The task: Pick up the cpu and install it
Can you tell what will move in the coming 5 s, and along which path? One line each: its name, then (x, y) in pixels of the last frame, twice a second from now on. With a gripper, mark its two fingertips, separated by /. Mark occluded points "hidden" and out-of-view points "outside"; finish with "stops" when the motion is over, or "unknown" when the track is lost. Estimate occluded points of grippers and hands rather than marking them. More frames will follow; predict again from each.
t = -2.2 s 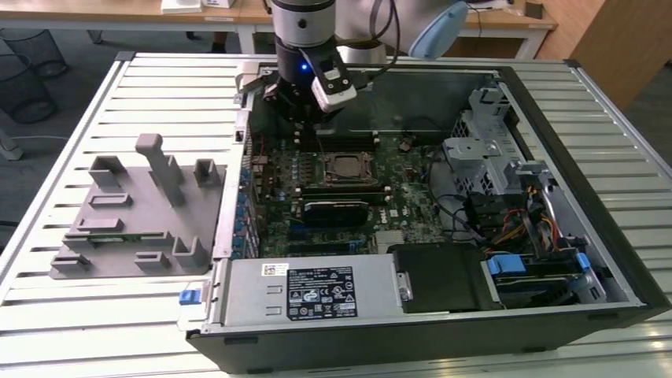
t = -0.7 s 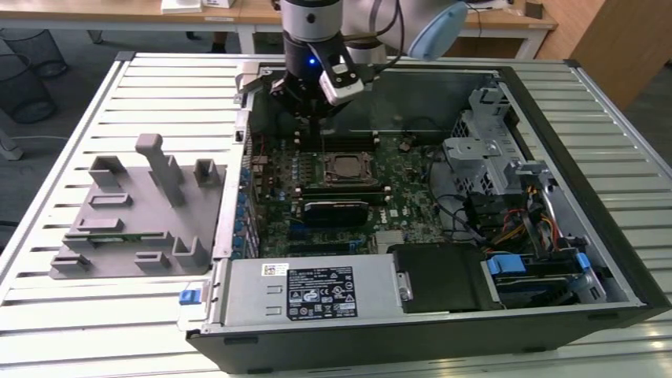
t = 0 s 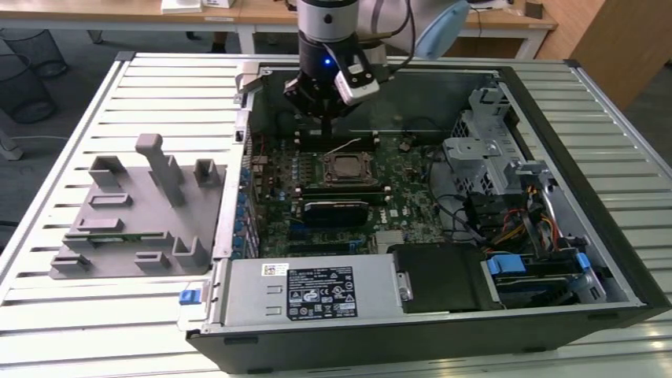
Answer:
gripper: (325, 139)/(325, 139) (328, 138)/(328, 138) (329, 135)/(328, 135) (331, 137)/(330, 137) (334, 140)/(334, 140) (335, 142)/(335, 142) (337, 143)/(336, 143) (339, 145)/(339, 145) stops

